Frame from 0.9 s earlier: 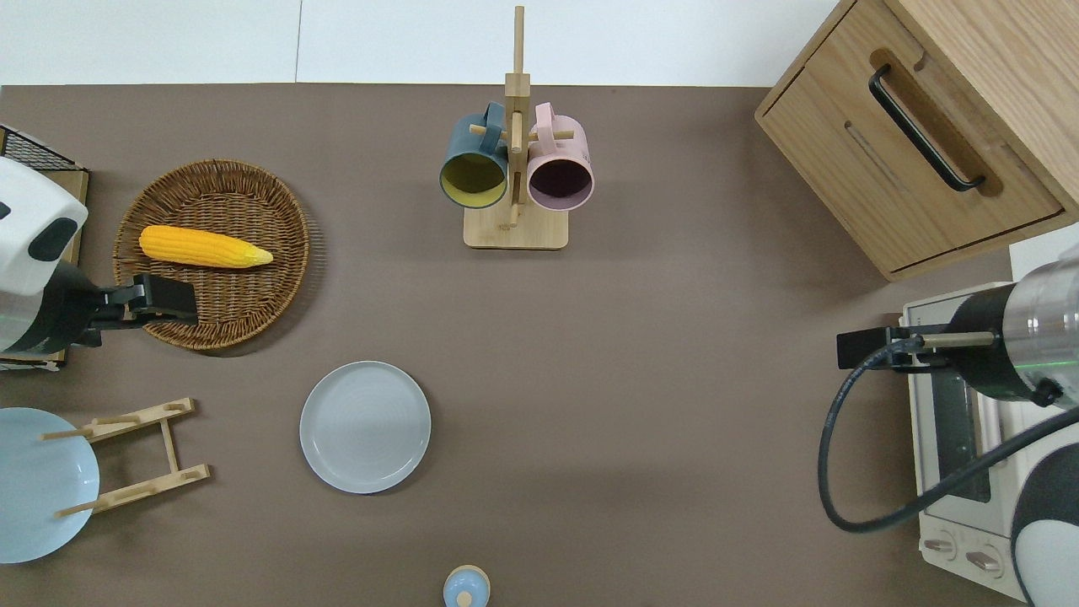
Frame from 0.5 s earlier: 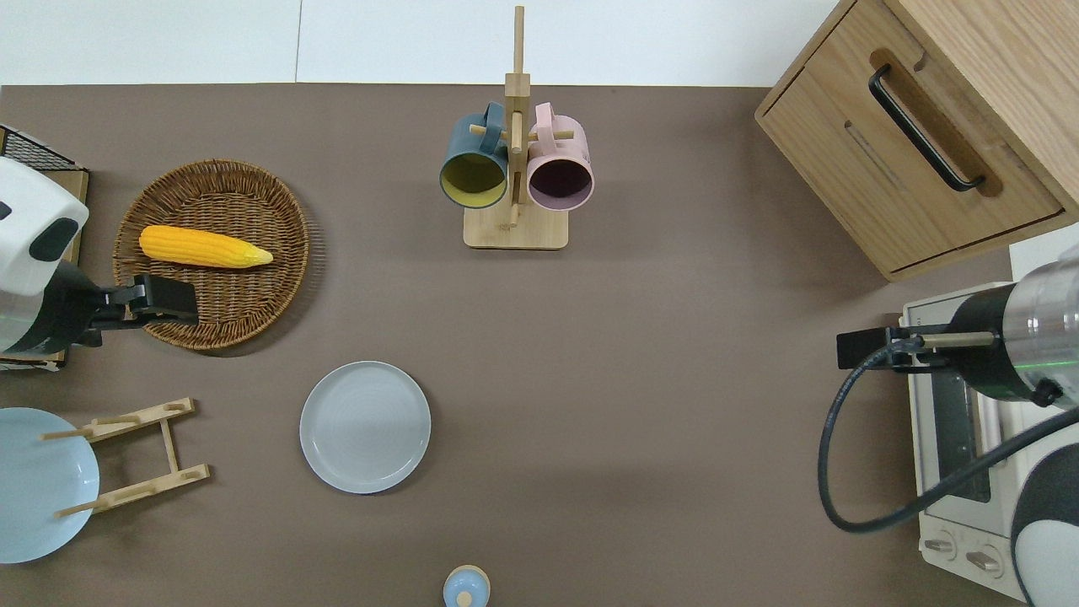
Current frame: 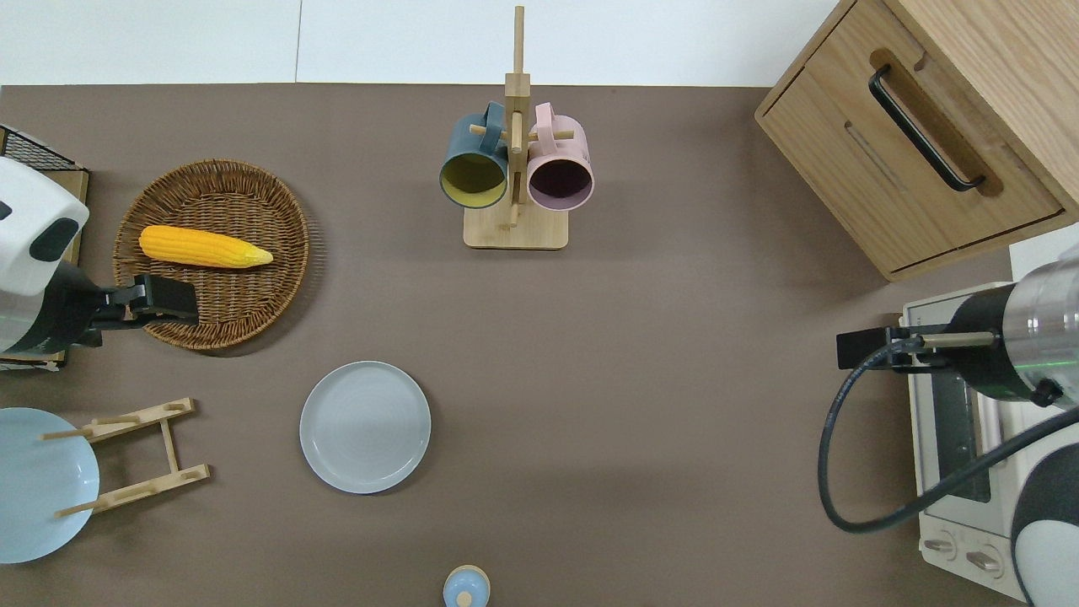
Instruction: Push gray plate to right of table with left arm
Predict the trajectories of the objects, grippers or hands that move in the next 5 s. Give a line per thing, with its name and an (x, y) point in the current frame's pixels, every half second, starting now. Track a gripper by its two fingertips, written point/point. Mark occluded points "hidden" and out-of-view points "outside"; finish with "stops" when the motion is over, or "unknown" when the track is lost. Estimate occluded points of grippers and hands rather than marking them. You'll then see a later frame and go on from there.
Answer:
gray plate: (366, 427) (366, 427) (366, 427) (366, 427) (366, 427) (366, 427) (366, 427) (366, 427) (366, 427) (371, 426) (390, 425)
robot's left gripper: (192, 316)/(103, 337) (200, 327)/(112, 348) (228, 369)/(150, 389) (258, 397)/(189, 417) (294, 420)/(234, 441) (320, 440)/(265, 462) (324, 440)/(273, 460) (330, 442)/(281, 460) (323, 448)/(301, 456) (314, 449)/(311, 450) (337, 450)/(335, 451)

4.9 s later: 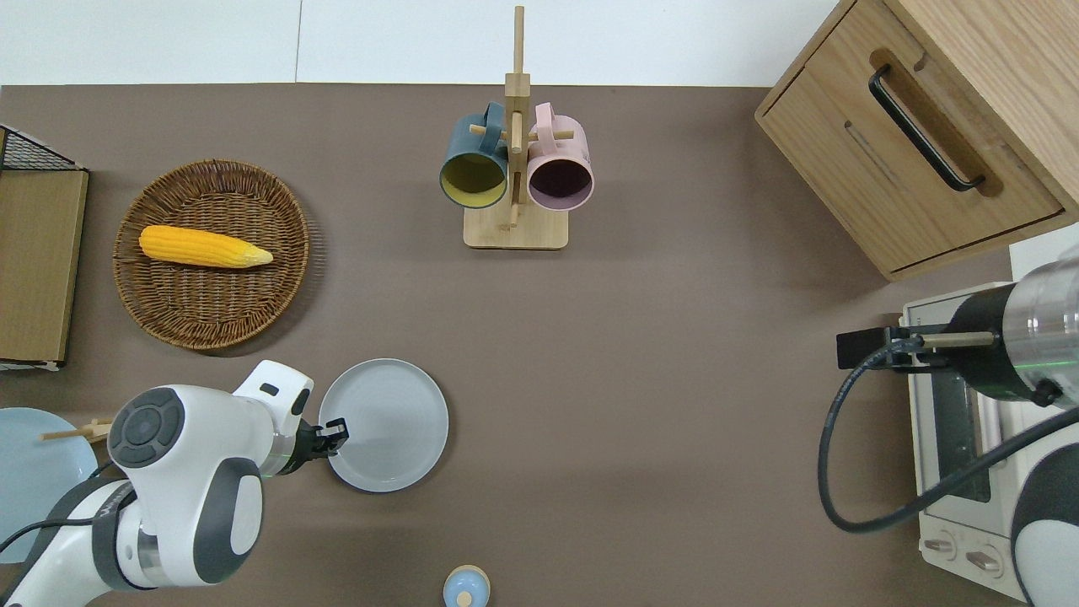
gray plate: (384, 425) (424, 425) (465, 427) (503, 419) (540, 412) (580, 403) (622, 392) stops
robot's left gripper: (329, 450)/(327, 450) (371, 450)/(369, 451) (411, 450)/(410, 450) (437, 445)/(435, 445) (477, 432)/(476, 432) (526, 421)/(524, 422) (568, 413)/(567, 413) (590, 408)/(565, 419) (575, 407)/(521, 434) (461, 390)/(399, 418) (292, 347)/(217, 367)

